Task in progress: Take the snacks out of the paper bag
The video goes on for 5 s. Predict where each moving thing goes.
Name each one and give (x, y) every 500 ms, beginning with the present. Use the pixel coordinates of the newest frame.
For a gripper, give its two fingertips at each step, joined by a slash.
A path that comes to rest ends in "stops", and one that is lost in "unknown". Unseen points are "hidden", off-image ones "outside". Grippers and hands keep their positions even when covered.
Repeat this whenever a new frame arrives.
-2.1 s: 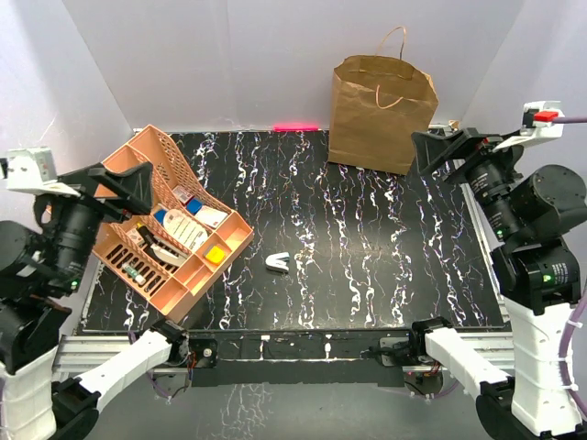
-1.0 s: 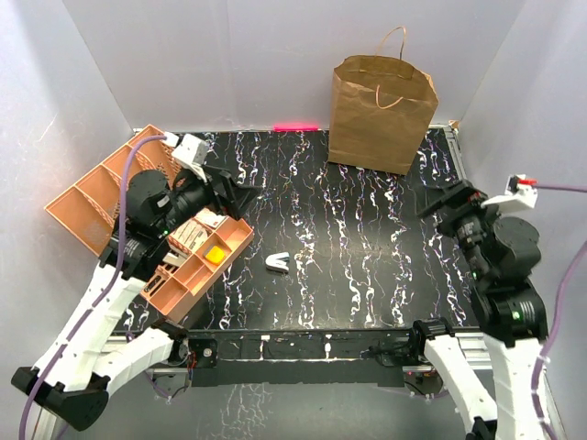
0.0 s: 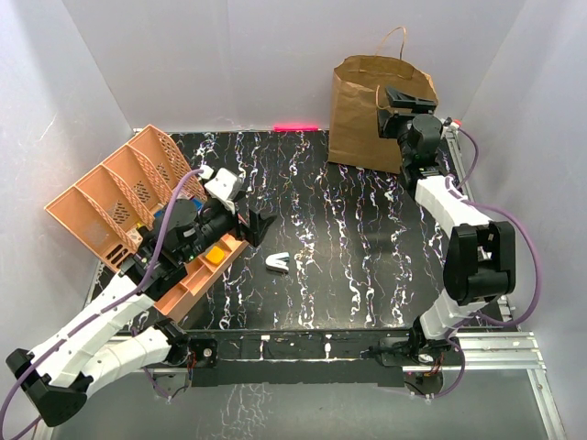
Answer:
brown paper bag: (380, 115) (379, 116) (381, 138) (388, 178) (393, 195) (400, 209) (402, 211) (394, 202) (346, 167) (293, 141) (303, 161)
blue and white chip packet with green lettering: hidden hidden hidden hidden (400, 219) (409, 231) (411, 235) (416, 237) hidden (303, 154) (305, 166)
green chip packet with red logo: hidden hidden (377, 138) (378, 176) (378, 191) (382, 203) (384, 205) (378, 198) (333, 163) (278, 130) hidden
teal Fox's candy packet: hidden hidden (404, 146) (410, 186) (412, 199) (419, 212) (421, 214) (416, 208) (367, 169) (308, 137) (315, 149)
robot's left gripper: (248, 193)/(276, 213) (248, 195)/(277, 215) (259, 202)/(287, 219) (294, 182)/(318, 193) (349, 151)/(374, 163) (382, 141)/(403, 156) (400, 138)/(409, 145) (401, 122)/(401, 122) (304, 68)/(304, 68) (271, 60)/(271, 60) (297, 101)/(297, 101)
robot's right gripper: (388, 89)/(381, 107) (381, 109)/(381, 110) (387, 157)/(387, 158) (414, 222)/(414, 222) (439, 254)/(440, 255) (448, 257)/(449, 258) (450, 258)/(451, 258) (443, 244)/(444, 244) (385, 181)/(386, 182) (332, 174)/(333, 174) (337, 212)/(337, 212)

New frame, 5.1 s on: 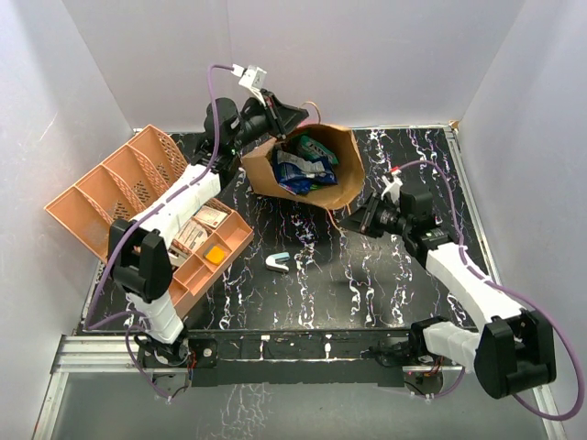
brown paper bag: (306, 167) (306, 182) (305, 192) (303, 189) (301, 187) (302, 188) (303, 189) (304, 188) stops
blue and white chip packet with green lettering: (305, 170) (309, 187) (311, 200) (309, 197) (306, 193) (306, 194) (305, 195) hidden (303, 194) (301, 195) (316, 193)
blue sea salt and vinegar chip packet: (295, 174) (296, 189) (295, 199) (295, 196) (293, 193) (293, 193) (293, 193) hidden hidden hidden (290, 186)
blue Burts chip packet: (296, 181) (295, 196) (293, 207) (293, 204) (293, 203) hidden hidden hidden hidden hidden hidden
teal Fox's candy packet: (316, 152) (316, 172) (314, 186) (312, 183) (312, 180) hidden hidden hidden hidden hidden hidden
robot's left gripper: (305, 112)/(305, 112) (302, 154)/(302, 154) (299, 154)/(299, 154) (295, 145)/(295, 145) (295, 141)/(295, 141) (295, 143)/(295, 143) (294, 140)/(294, 140) (295, 141)/(295, 141) (292, 137)/(292, 137) (291, 134)/(291, 134) (287, 133)/(287, 133)
robot's right gripper: (340, 223)/(340, 223) (340, 251)/(340, 251) (339, 242)/(347, 244) (351, 212)/(382, 208) (312, 237)/(324, 208) (309, 221)/(313, 201) (305, 205)/(309, 190) (300, 189)/(302, 182) (302, 183)/(302, 183) (299, 191)/(299, 191) (304, 185)/(304, 185)

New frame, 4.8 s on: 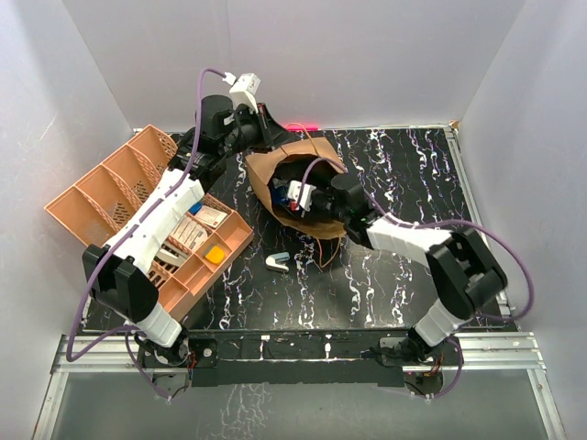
brown paper bag: (303, 185) (303, 184) (304, 183) (305, 183) (305, 184) (304, 185) (304, 188) (303, 191) (301, 196) stops
blue and white chip packet with green lettering: (301, 195) (341, 189) (386, 182) (402, 184) (408, 193) (411, 198) stops
blue sea salt and vinegar chip packet: (290, 187) (289, 185) (289, 182) (289, 182) (289, 184) (289, 185) (290, 190) (291, 195) (292, 200) hidden hidden
blue Burts chip packet: hidden hidden (293, 192) (293, 193) (293, 194) (292, 196) (292, 200) (291, 203) (290, 207) hidden hidden
green chip packet with red logo: hidden hidden (303, 179) (303, 179) (303, 180) (302, 181) (297, 185) (292, 188) hidden hidden hidden
robot's left gripper: (290, 134)/(290, 134) (286, 134)/(286, 134) (278, 136)/(278, 136) (278, 137)/(278, 137) (280, 137)/(280, 137) (280, 140)/(280, 140) (280, 142)/(280, 142) (284, 149)/(284, 149) (286, 166)/(286, 166) stops
robot's right gripper: (297, 195)/(297, 195) (318, 188)/(319, 188) (385, 171)/(386, 171) (426, 184)/(427, 185) (439, 200)/(439, 200) (404, 174)/(424, 188) (382, 179)/(407, 188) (317, 218)/(337, 199) (299, 237)/(304, 216) (285, 218)/(290, 201) (272, 203)/(284, 187)

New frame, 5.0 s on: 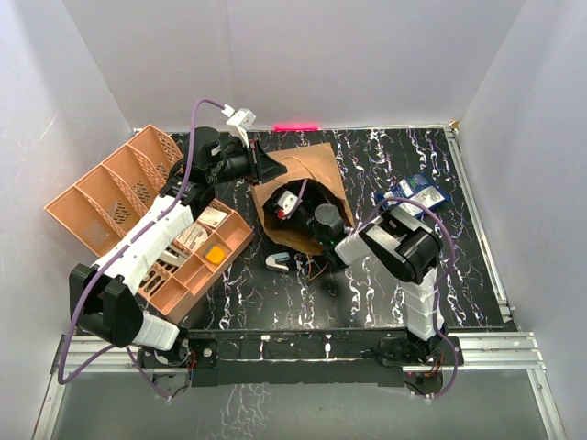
blue sea salt and vinegar chip packet: hidden hidden hidden hidden (284, 209) (303, 214) (324, 211) hidden (433, 184) (418, 198) (415, 203)
robot's left gripper: (286, 169)/(286, 169) (284, 170)/(284, 170) (284, 171)/(284, 171) (281, 171)/(281, 171) (276, 164)/(276, 164) (273, 160)/(273, 160) (273, 160)/(273, 160) (273, 161)/(273, 161) (273, 166)/(273, 166) stops
robot's right gripper: (272, 203)/(284, 186) (274, 207)/(285, 191) (264, 205)/(274, 193) (275, 200)/(276, 199) (275, 207)/(276, 206) (297, 208)/(298, 207) (370, 165)/(371, 165) (402, 160)/(403, 160) (443, 148)/(444, 148) (400, 178)/(400, 177) (392, 204)/(392, 203)

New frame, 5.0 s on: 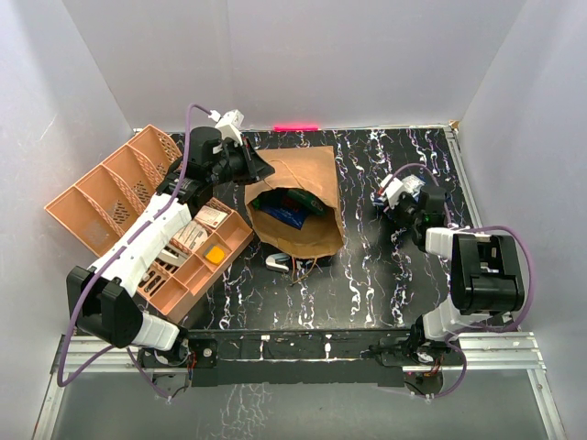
blue Burts chip packet: (283, 208) (283, 208) (283, 208) (283, 208) hidden hidden hidden hidden (275, 212) (295, 231) (341, 236)
robot's right gripper: (392, 205)/(392, 204) (390, 209)/(391, 208) (386, 204)/(404, 194) (333, 226)/(348, 212) (296, 270)/(301, 249) (282, 237)/(287, 220) (280, 221)/(286, 205) (284, 206)/(285, 203) (280, 205)/(280, 205) (291, 238)/(292, 237) (350, 241)/(351, 241)

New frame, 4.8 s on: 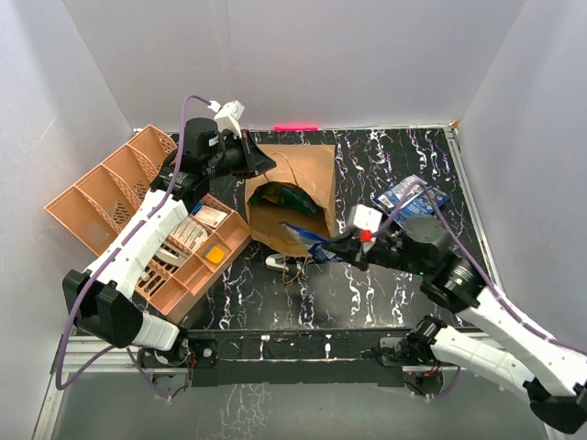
blue Burts chip packet: (311, 243) (368, 224) (378, 185) (407, 177) (414, 180) (413, 188) (412, 194) stops
robot's right gripper: (322, 243)/(323, 243) (379, 228)/(379, 227) (377, 191)/(377, 191) (418, 168)/(419, 168) (406, 182)/(406, 181) (401, 198)/(402, 197) (390, 205)/(402, 188) (324, 239)/(332, 216) (289, 292)/(290, 266) (276, 225)/(283, 204) (286, 195)/(291, 177)

